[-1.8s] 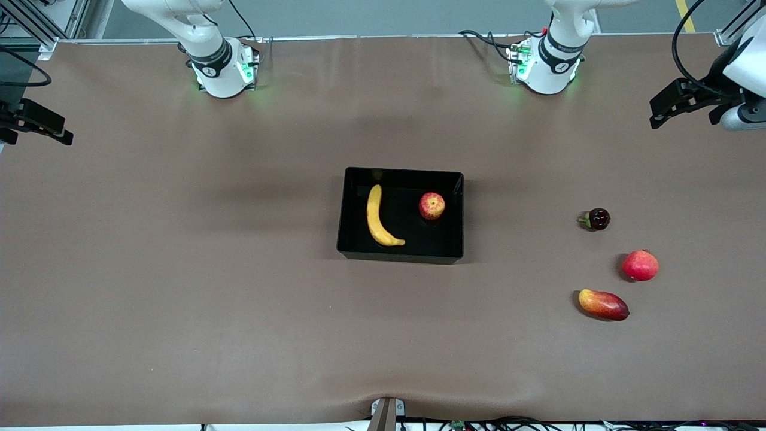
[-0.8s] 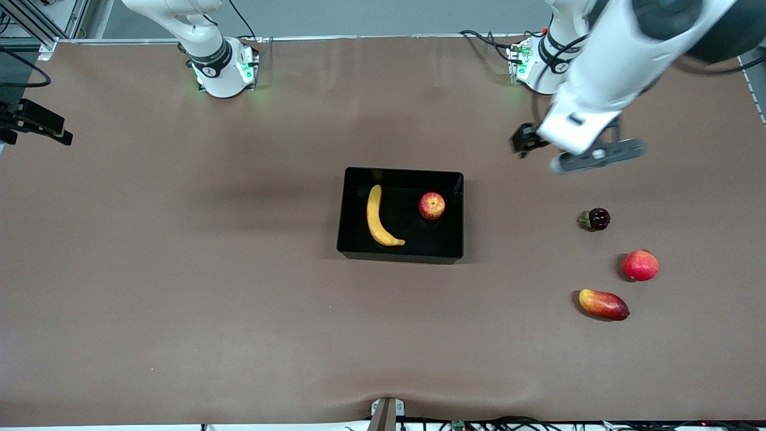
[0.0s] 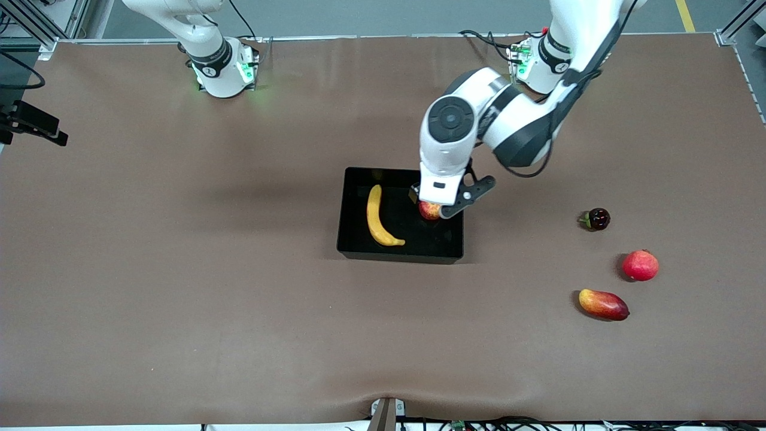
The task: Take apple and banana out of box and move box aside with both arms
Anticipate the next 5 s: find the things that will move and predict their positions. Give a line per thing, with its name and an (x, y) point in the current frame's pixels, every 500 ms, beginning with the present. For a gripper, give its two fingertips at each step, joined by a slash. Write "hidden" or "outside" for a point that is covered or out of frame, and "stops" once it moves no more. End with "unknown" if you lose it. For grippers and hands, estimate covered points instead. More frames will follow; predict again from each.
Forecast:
red-yellow apple: (432, 206) (432, 206) (432, 206) (432, 206) (432, 206) (443, 210) (528, 233) (598, 252) (597, 258) stops
robot's left gripper: (424, 197)/(454, 177) (416, 208)/(442, 188) (416, 217)/(441, 198) (416, 214)/(441, 196) (420, 213)/(441, 197) (428, 220)/(448, 202) (521, 239)/(546, 218) (591, 266)/(615, 248) (589, 272)/(611, 258) (586, 267)/(609, 253) (585, 266)/(615, 249)

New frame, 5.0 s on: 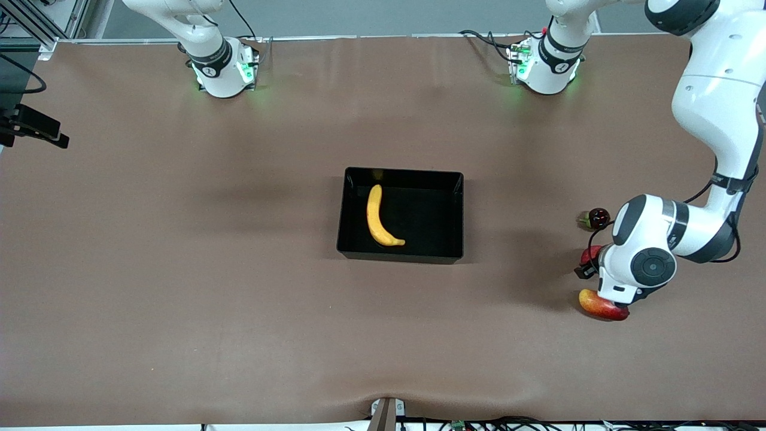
yellow banana: (379, 219) (379, 219) (379, 219) (379, 219) (379, 219) (379, 219) (386, 224) (439, 229) (517, 237) (574, 246) (580, 248)
robot's left gripper: (585, 266)/(614, 249) (550, 251)/(585, 235) (432, 215)/(467, 204) (374, 217)/(407, 211) (360, 219)/(390, 216) (363, 223)/(383, 221) (372, 229)/(385, 228) (404, 234)/(419, 230) (502, 244)/(519, 237) (576, 261)/(591, 254) (555, 261)/(568, 255)
robot's right gripper: (15, 142)/(65, 143) (15, 142)/(65, 143) (15, 142)/(65, 143) (13, 142)/(64, 143) (14, 142)/(64, 144) (14, 142)/(64, 144) (15, 143)/(65, 144) (23, 151)/(71, 153) (138, 190)/(176, 186) (222, 211)/(258, 212) (310, 220)/(343, 221)

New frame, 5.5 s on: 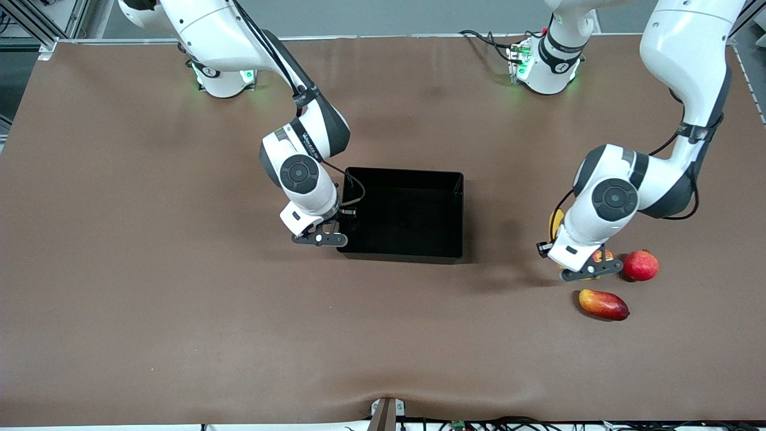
yellow banana: (566, 247) (556, 250) (552, 249) stops
black box: (401, 215) (395, 216) (372, 226) (297, 235) (199, 226) (165, 225) (159, 227) stops
robot's left gripper: (550, 256)/(564, 253) (541, 250)/(554, 252) (540, 243)/(553, 246) (535, 249)/(555, 253) (574, 253)/(615, 254) (644, 216)/(699, 210) (657, 157)/(717, 148) (665, 121)/(720, 112) (657, 120)/(711, 111) stops
robot's right gripper: (322, 221)/(348, 222) (333, 225)/(335, 225) (327, 229)/(329, 229) (232, 232)/(234, 233) (131, 233)/(133, 233) (101, 237)/(103, 237) (98, 236)/(110, 236) (54, 236)/(86, 231) outside/(30, 221) outside/(22, 142) outside/(35, 121)

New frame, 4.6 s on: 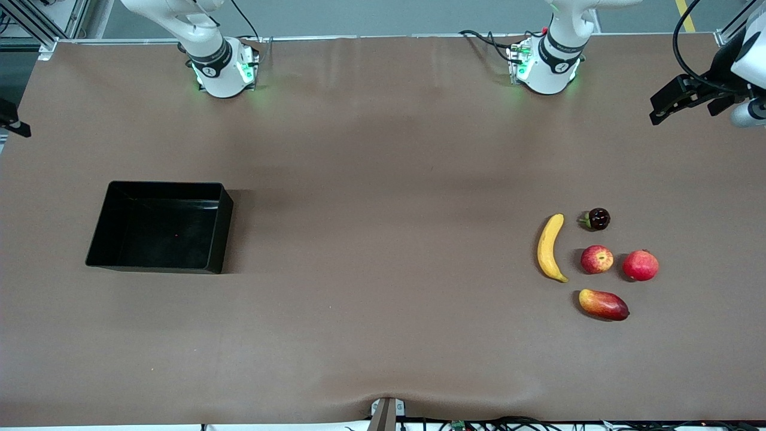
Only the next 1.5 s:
robot's right gripper: outside/(27, 133) outside/(46, 121) (19, 118)/(71, 113) (5, 114)/(58, 111)

